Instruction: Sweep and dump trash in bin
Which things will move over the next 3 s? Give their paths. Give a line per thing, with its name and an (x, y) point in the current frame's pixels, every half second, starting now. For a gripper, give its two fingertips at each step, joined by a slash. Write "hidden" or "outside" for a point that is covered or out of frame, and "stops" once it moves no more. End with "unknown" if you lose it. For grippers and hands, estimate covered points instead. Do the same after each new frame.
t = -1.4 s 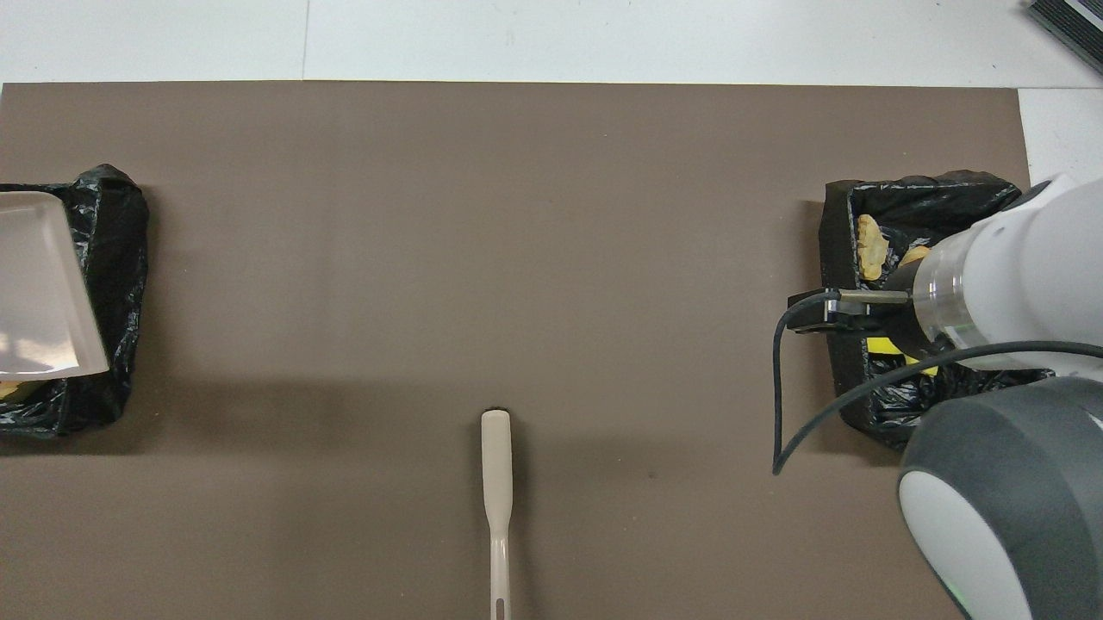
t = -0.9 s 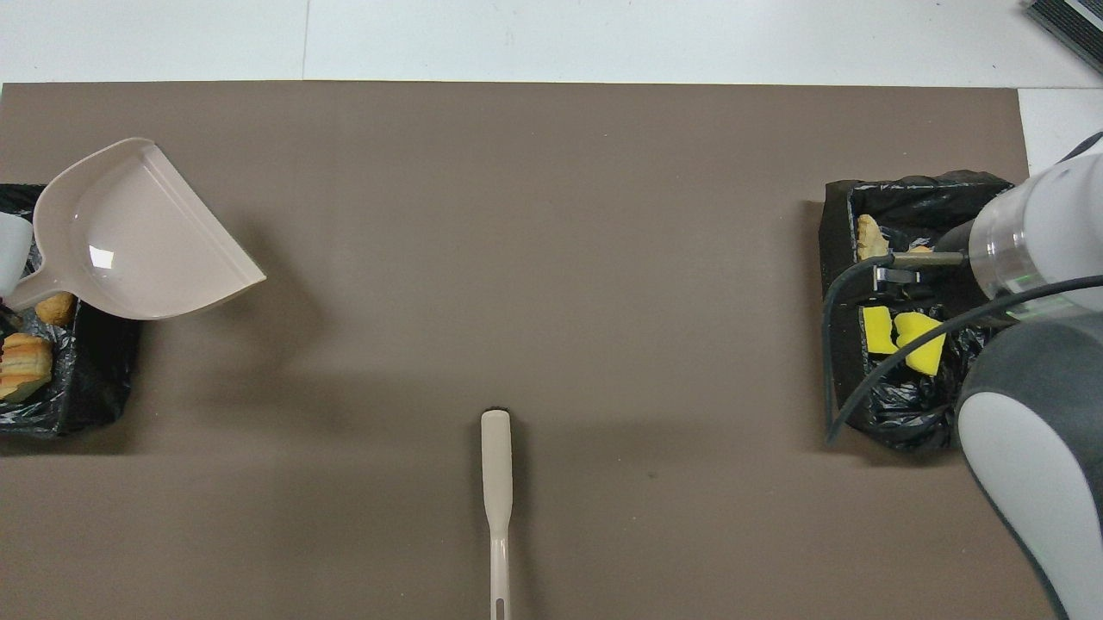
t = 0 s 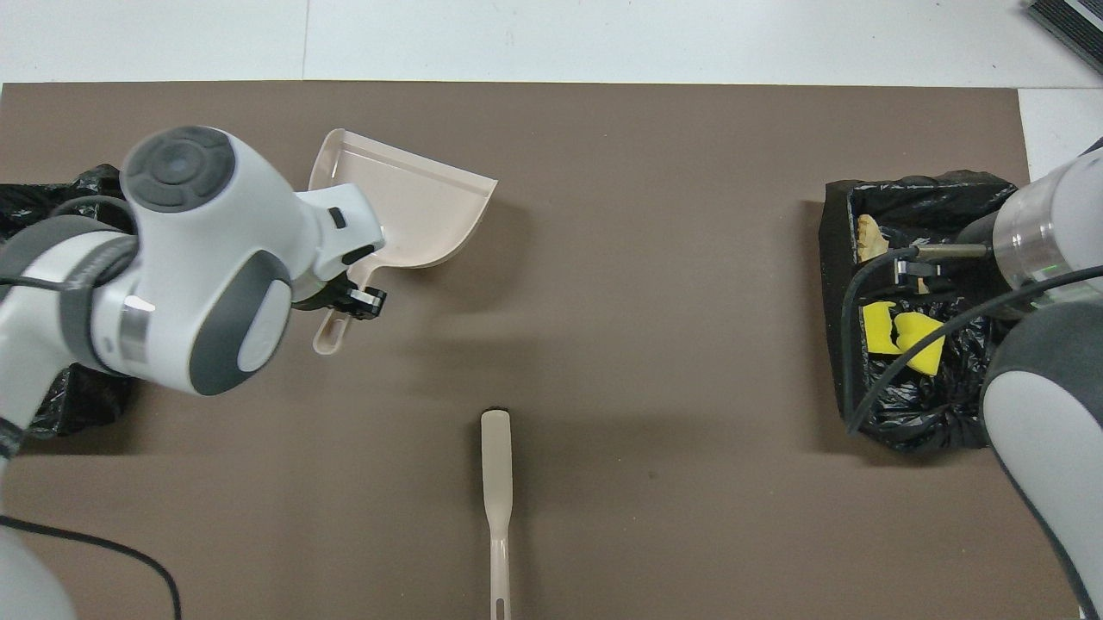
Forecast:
beige dustpan: (395, 212) (495, 234) (497, 244) stops
robot's left gripper: (359, 309)/(337, 302) (485, 330)/(464, 328) (475, 306)/(413, 310) (327, 224)/(255, 236) (192, 268)/(106, 267) (135, 299)/(38, 291) (133, 302)/(38, 296)
robot's right gripper: (957, 299)/(861, 295) (962, 298)/(865, 294) (961, 299)/(865, 294) (982, 294)/(888, 292) (999, 290)/(906, 290) (1003, 296)/(905, 294) (986, 294)/(888, 293)

